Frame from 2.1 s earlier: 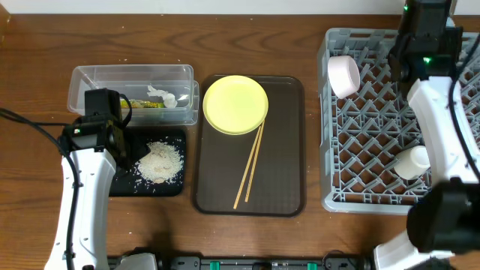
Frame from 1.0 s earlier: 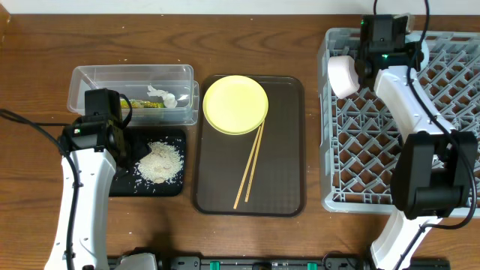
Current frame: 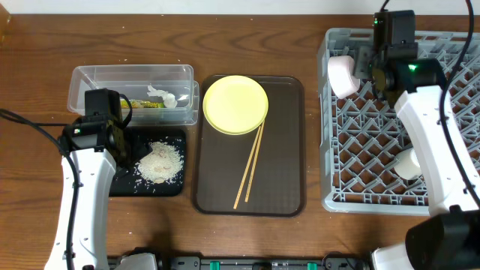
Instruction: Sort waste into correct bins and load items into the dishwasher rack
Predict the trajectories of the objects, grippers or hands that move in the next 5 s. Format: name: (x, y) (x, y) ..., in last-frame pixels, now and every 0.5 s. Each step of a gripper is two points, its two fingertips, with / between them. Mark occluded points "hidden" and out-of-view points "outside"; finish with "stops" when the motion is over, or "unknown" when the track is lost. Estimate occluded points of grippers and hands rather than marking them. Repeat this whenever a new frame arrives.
yellow plate: (235, 105) (235, 105) (235, 105) (235, 105) (255, 92) (332, 67) (398, 92) (408, 111) (397, 109) (393, 121) (393, 120)
robot's right gripper: (360, 56)/(388, 59) (272, 86)/(292, 82) (255, 107)/(269, 105) (263, 103)/(263, 103) (283, 80)/(283, 80) (383, 56)/(383, 56) (454, 82)/(454, 82) (452, 93)/(452, 93) (424, 86)/(439, 85) (391, 77)/(419, 77) (309, 91)/(332, 87)

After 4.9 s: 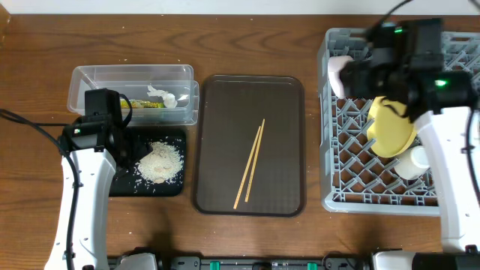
wooden chopstick: (255, 160) (255, 160) (255, 160) (259, 161) (268, 161) (291, 158) (322, 152) (345, 147) (337, 148) stops
robot's right gripper: (328, 79)/(353, 77) (262, 140)/(281, 135) (251, 167)/(268, 163) (260, 168)/(273, 166) (272, 165)/(273, 165) (287, 144)/(287, 144) (346, 139)/(346, 139) (344, 144)/(344, 144) (334, 144)/(345, 145) (315, 110)/(331, 110) (251, 149)/(267, 143)

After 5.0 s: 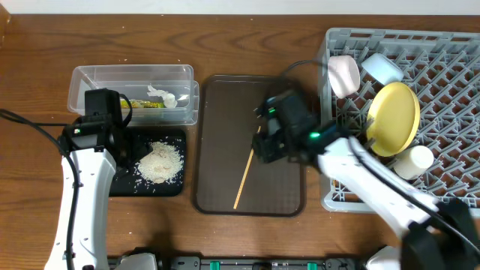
wooden chopstick: (247, 167) (258, 168) (268, 170) (275, 163) (317, 126) (330, 142) (341, 155) stops
robot's left gripper: (114, 167)/(140, 149) (114, 167)/(140, 149) (114, 167)/(140, 149) (114, 167)/(140, 149) (114, 167)/(140, 149) (114, 167)/(140, 149) (114, 167)/(140, 149) (138, 155)/(168, 145) (145, 173)/(177, 169) (128, 175)/(169, 169) (127, 173)/(169, 167)
robot's right gripper: (251, 149)/(267, 143) (243, 165)/(260, 160) (264, 162)/(266, 162) (273, 155)/(273, 155) (319, 114)/(319, 114) (351, 132)/(351, 132) (337, 142)/(343, 142) (328, 123)/(360, 125) (339, 132)/(378, 135) (350, 164)/(391, 168) (353, 167)/(394, 171)

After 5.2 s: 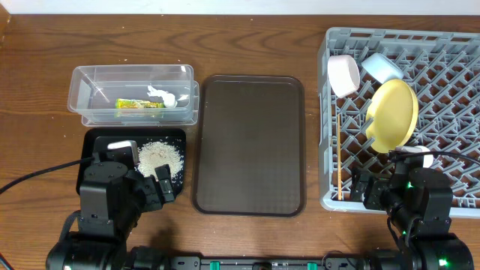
robot's left gripper: (127, 173)/(169, 167) (127, 173)/(169, 167) (127, 173)/(169, 167) (127, 173)/(169, 167) (127, 173)/(169, 167) (127, 173)/(169, 167) (127, 173)/(169, 167) (127, 173)/(169, 167) (121, 167)/(161, 159) (129, 155)/(167, 150) (133, 153)/(173, 153)
robot's right gripper: (353, 167)/(394, 171) (354, 162)/(395, 165) (359, 148)/(403, 147) (348, 153)/(388, 151) stops

